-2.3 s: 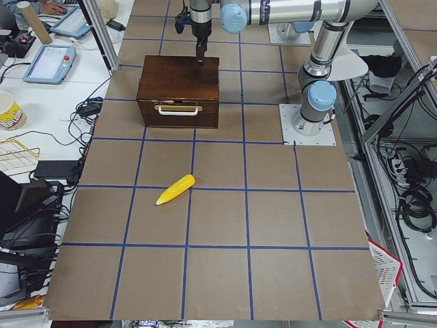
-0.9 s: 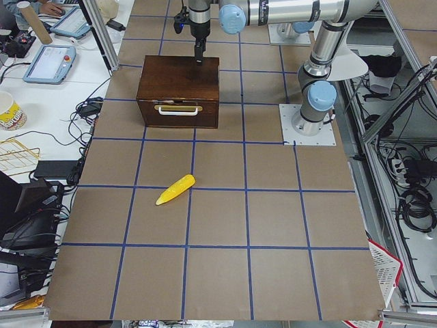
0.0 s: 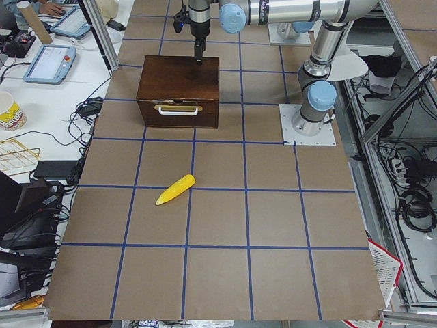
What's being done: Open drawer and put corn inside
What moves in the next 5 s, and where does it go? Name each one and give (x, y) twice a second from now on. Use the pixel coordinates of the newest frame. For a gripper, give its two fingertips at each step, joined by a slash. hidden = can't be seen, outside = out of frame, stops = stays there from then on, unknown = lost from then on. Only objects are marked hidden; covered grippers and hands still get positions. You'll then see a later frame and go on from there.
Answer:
robot's left gripper: (200, 65)/(203, 52) (197, 72)/(198, 58) (187, 87)/(188, 71) (179, 109)/(182, 91) (175, 127)/(178, 108) (174, 128)/(176, 108) (172, 127)/(175, 108) (172, 130)/(174, 111) (175, 131)/(177, 112) stops

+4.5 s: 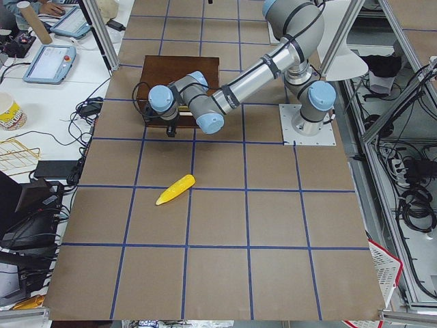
wooden drawer with white handle: (178, 105) (178, 105) (178, 106) (178, 108) (177, 111) (177, 113) (177, 115) (177, 116) stops
robot's left gripper: (175, 132)/(177, 114) (174, 134)/(176, 115) (173, 135)/(175, 117) (173, 139)/(175, 120) (172, 143)/(174, 124) (171, 147)/(174, 128) (170, 148)/(173, 128) (170, 150)/(173, 131) (170, 152)/(173, 133) (167, 155)/(170, 136) (166, 157)/(170, 137)

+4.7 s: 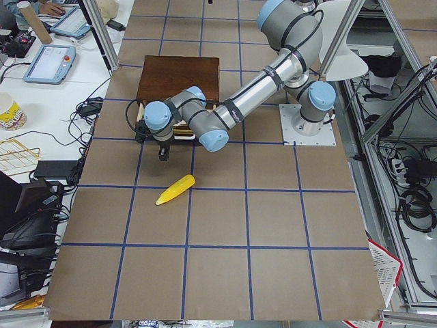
yellow corn cob: (176, 189) (176, 189) (176, 189) (176, 189) (176, 189) (176, 189) (176, 189) (175, 189) (169, 183) (160, 167) (159, 138)
robot's left gripper: (166, 156)/(170, 137) (166, 156)/(170, 137) (165, 162)/(166, 142) (169, 172)/(166, 153) (177, 182)/(169, 164) (181, 187)/(172, 170) (184, 191)/(176, 176) (182, 189)/(177, 182) (177, 186)/(173, 179) (166, 170)/(164, 163) (161, 135)/(161, 130)

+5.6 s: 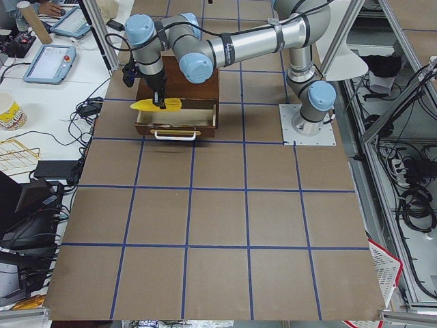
yellow corn cob: (157, 105) (165, 105) (169, 110) (171, 113) (172, 115) (173, 118) (174, 120) stops
robot's left gripper: (165, 106)/(166, 101) (172, 109)/(173, 105) (175, 114)/(176, 109) (177, 117)/(178, 113) (177, 120)/(179, 111) (174, 120)/(178, 103) (168, 109)/(173, 93) (172, 86)/(174, 70) (184, 69)/(186, 55) (197, 63)/(199, 49) (203, 61)/(205, 48)

